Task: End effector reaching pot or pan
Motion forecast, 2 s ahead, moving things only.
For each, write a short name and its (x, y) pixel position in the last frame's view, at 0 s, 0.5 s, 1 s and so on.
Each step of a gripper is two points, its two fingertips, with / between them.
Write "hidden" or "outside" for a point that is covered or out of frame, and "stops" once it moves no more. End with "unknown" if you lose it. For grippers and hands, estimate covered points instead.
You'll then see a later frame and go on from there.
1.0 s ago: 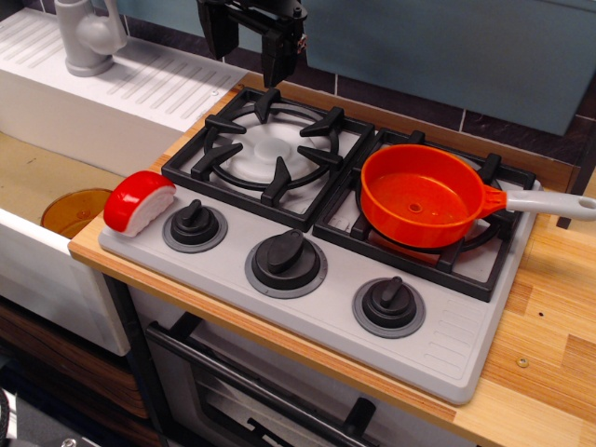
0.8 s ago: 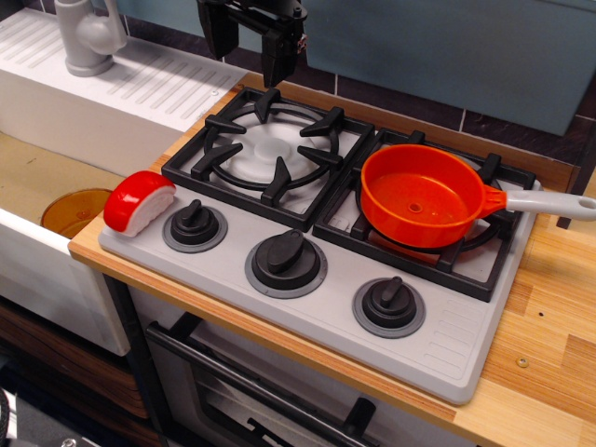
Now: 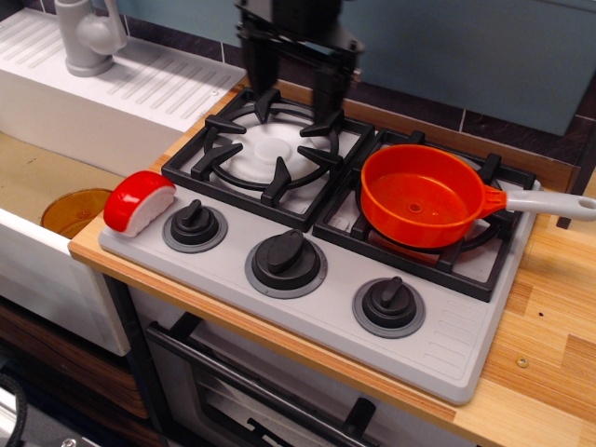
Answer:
black robot gripper: (261, 95)/(322, 123) (286, 110)/(352, 140) (328, 143)/(398, 178) (320, 157)/(389, 190) (313, 170)/(380, 203)

